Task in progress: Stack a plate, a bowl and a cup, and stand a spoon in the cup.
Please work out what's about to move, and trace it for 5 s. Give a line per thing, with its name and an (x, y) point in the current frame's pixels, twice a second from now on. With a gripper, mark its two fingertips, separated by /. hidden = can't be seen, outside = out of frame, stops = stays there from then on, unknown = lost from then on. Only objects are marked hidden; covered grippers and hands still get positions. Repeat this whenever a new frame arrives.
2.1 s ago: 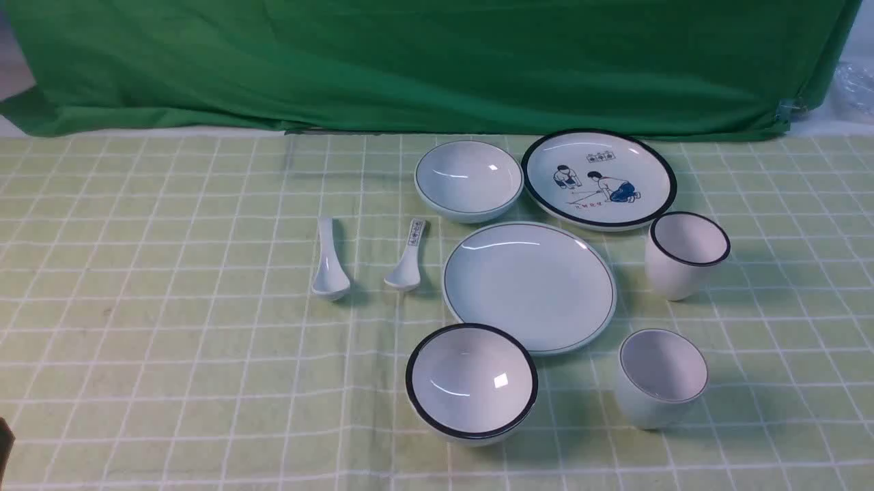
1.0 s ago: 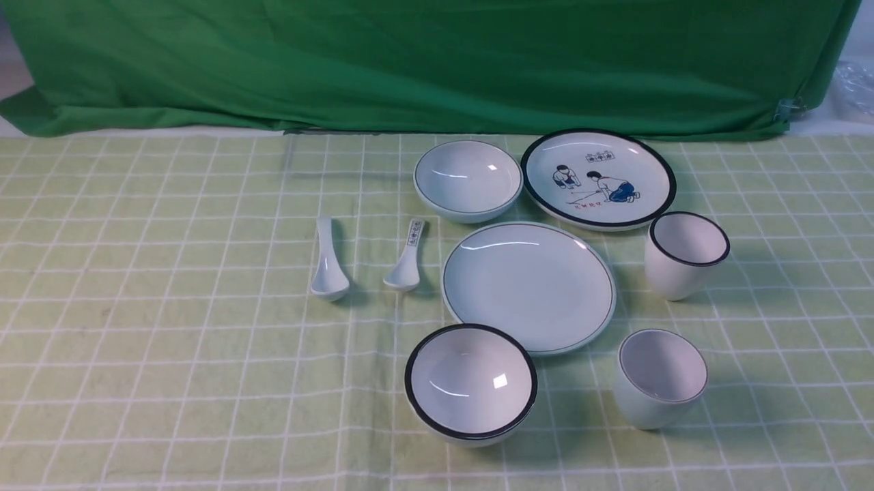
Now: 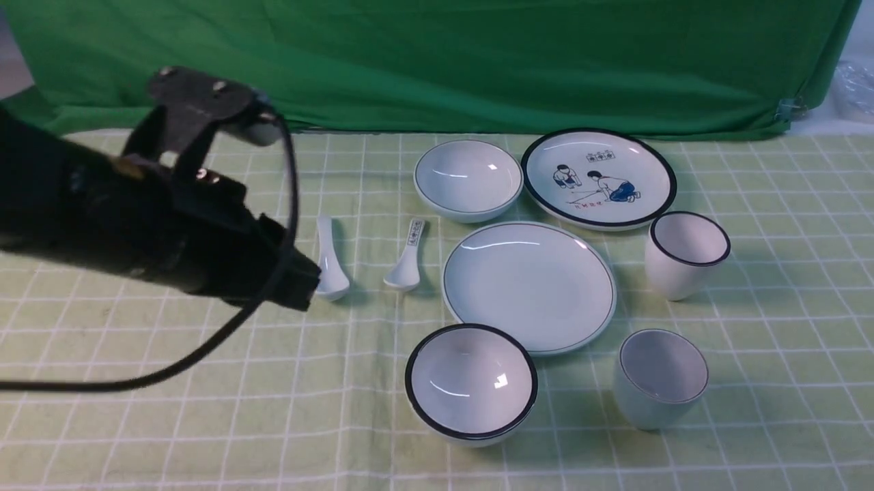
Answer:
pale thin-rimmed bowl: (468, 181) (468, 181) (468, 181) (468, 181) (468, 181) (470, 179) (471, 175) (459, 171) (455, 175) (533, 227) (530, 262)
robot's left gripper: (307, 281)/(309, 282) (417, 179)/(418, 180) (440, 170)/(438, 202) (420, 176)/(415, 202) (431, 172)/(424, 198) (442, 195)/(434, 220) (443, 187)/(435, 212) (440, 210)/(439, 215) (433, 184)/(433, 187) (538, 282)/(537, 286) (526, 307)/(526, 310)

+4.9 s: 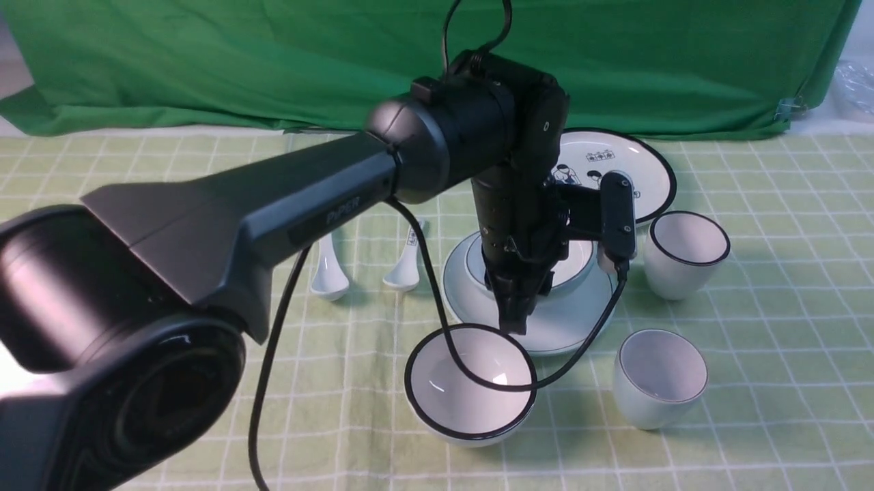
pale thin-rimmed bowl: (530, 261) (531, 269) (539, 277) stops
pale thin-rimmed cup: (661, 378) (661, 378) (661, 378) (661, 378) (661, 378) (638, 337) (615, 297) (591, 256) (562, 252) (544, 259) (541, 261)
robot's left gripper: (526, 303)/(526, 306) (528, 312)/(527, 318) (533, 288)/(529, 327) (539, 151)/(541, 154) (279, 240)/(279, 241) (202, 332)/(202, 332) (201, 330)/(201, 330) (201, 329)/(201, 330) (201, 340)/(202, 340) (207, 346)/(207, 346) (305, 252)/(306, 252)
robot's right gripper: outside outside outside (860, 428)/outside (706, 367)/(727, 357) (617, 395)/(657, 377) (617, 400)/(633, 392) (552, 260)/(559, 256) (516, 269)/(523, 265) (502, 283)/(536, 263) (605, 176)/(616, 170)

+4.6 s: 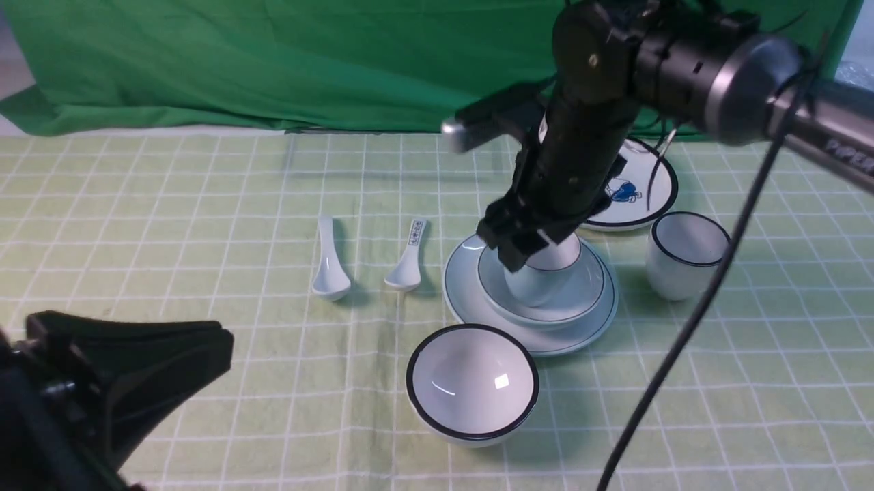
plain white spoon: (329, 263) (329, 263) (329, 263) (357, 223) (405, 156) (542, 138) (613, 127) (569, 188) (567, 211) (565, 229) (565, 229)
robot's left gripper: (222, 349)/(222, 349) (322, 240)/(322, 240) (307, 220)/(329, 222) (309, 241)/(339, 244) (359, 186)/(369, 188) (578, 95)/(589, 103) (638, 90)/(650, 97) (602, 152)/(611, 159) (578, 180)/(592, 191) (563, 144)/(597, 168) (294, 199)/(295, 199)
robot's right gripper: (500, 256)/(542, 232) (652, 219)/(659, 214) (807, 349)/(817, 342) (814, 348)/(828, 338) (838, 373)/(854, 359) outside outside outside outside outside outside

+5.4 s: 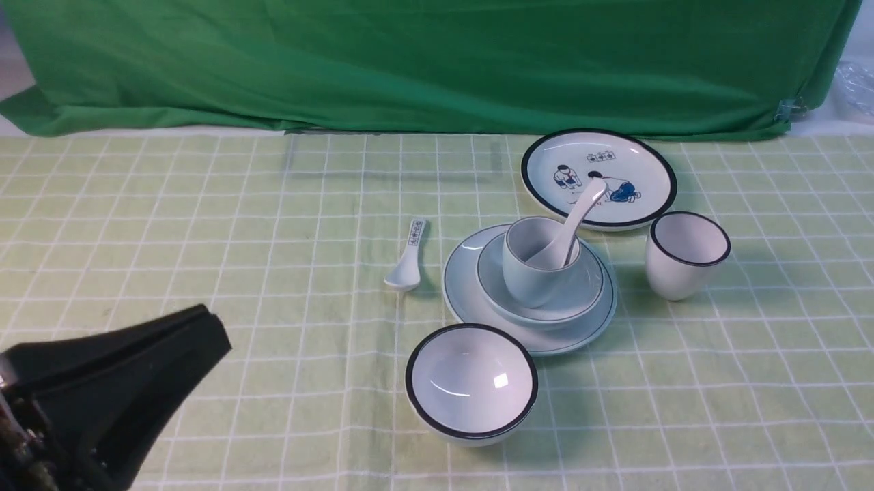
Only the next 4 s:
robot's left gripper: (218, 332)/(219, 333) (243, 391)/(243, 391) (246, 403)/(247, 404) (246, 403)/(247, 404) (201, 384)/(202, 385) (0, 415)/(1, 415) (16, 440)/(17, 440) stops

